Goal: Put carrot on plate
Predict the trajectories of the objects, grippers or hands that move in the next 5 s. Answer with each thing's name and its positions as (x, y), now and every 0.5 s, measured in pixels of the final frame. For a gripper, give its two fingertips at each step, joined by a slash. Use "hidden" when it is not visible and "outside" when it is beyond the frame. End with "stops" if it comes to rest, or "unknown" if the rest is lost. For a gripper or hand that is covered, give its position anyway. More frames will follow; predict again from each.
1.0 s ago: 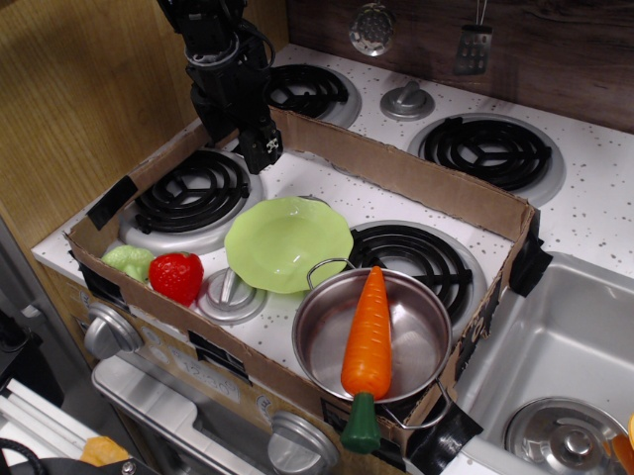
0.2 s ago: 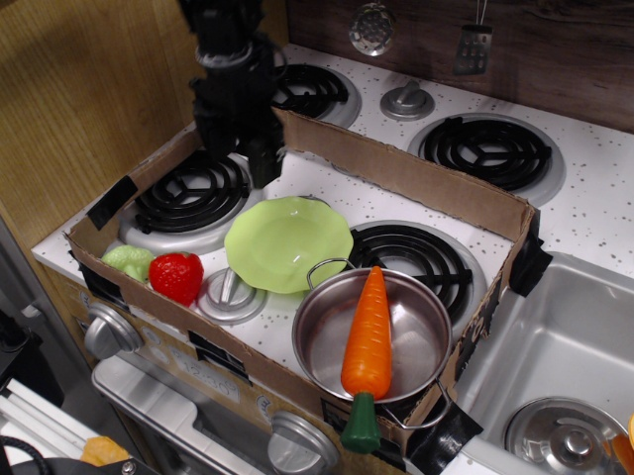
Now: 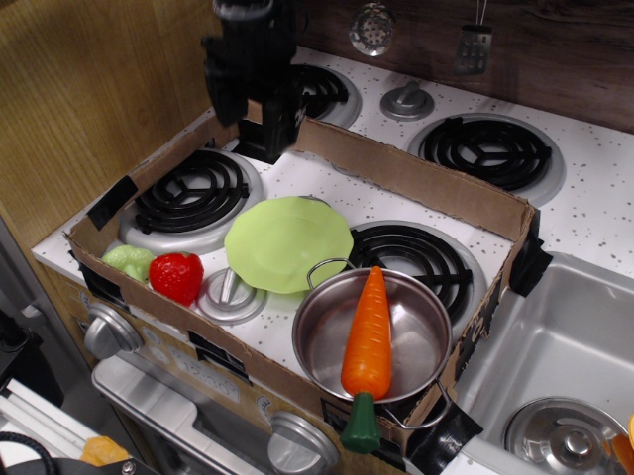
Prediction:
orange toy carrot: (368, 356) (368, 356) (368, 356) (368, 356) (368, 356) (363, 356) (355, 356) (333, 296) (276, 223) (274, 209) (273, 229)
black robot gripper: (228, 124)/(275, 153) (212, 151)/(283, 163) (250, 201)/(336, 199) (298, 253)/(395, 257) (315, 298)/(411, 308) (324, 328)/(403, 335) (328, 345)/(381, 350) (312, 288)/(365, 294) (268, 215)/(314, 224) (272, 200)/(311, 213) (267, 218)/(307, 229)

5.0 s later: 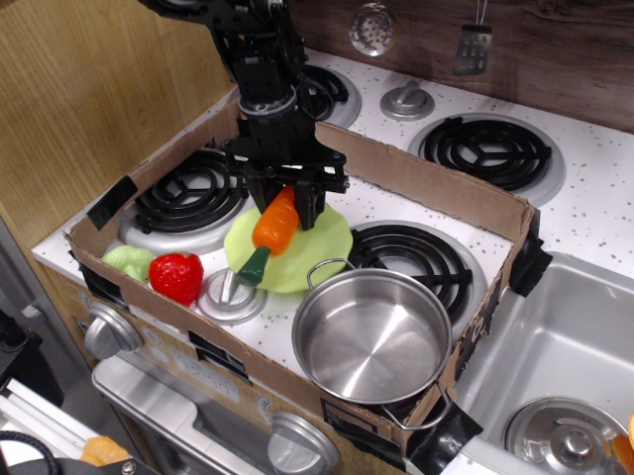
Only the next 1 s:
orange toy carrot: (273, 229) (303, 221) (325, 226)
black robot gripper: (267, 218)/(307, 229) (276, 197)/(328, 207) (263, 177)/(333, 191)

